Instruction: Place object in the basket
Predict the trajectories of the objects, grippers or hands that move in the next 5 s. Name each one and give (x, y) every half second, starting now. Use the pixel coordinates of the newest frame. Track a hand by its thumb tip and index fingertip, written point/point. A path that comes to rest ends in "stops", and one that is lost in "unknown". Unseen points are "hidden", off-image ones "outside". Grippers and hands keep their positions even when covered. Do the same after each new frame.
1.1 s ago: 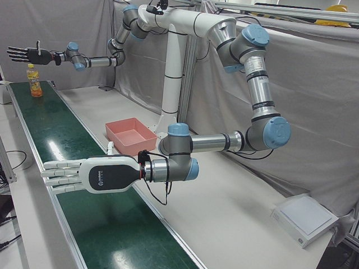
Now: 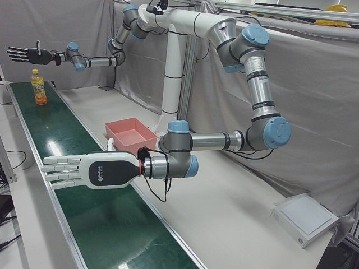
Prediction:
orange drink bottle with yellow cap: (39, 88) (41, 91) (43, 95) (46, 99) (48, 103) (51, 107) (54, 111) (57, 115) (60, 120) (63, 125) (68, 131)
right robot hand: (111, 139)/(43, 160) (111, 140)/(43, 161) (111, 144)/(43, 167) (110, 148)/(43, 174) (108, 148)/(43, 174) (105, 147)/(43, 172) (103, 145)/(43, 169) (103, 142)/(45, 164) (103, 138)/(46, 158) (102, 135)/(47, 152) (99, 135)/(44, 153)

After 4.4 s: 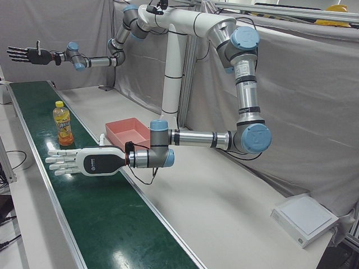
orange drink bottle with yellow cap: (63, 124) (67, 130) (71, 136) (75, 143) (81, 145) (89, 141) (98, 132) (108, 115) (125, 110) (136, 108) (143, 107)
right robot hand: (103, 134)/(48, 152) (100, 135)/(45, 153) (97, 136)/(42, 153) (97, 133)/(41, 145) (96, 130)/(49, 137) (94, 125)/(67, 128) (98, 115)/(82, 116) (110, 100)/(96, 101) (129, 96)/(115, 96) (140, 95)/(127, 95) (146, 94)/(135, 95)

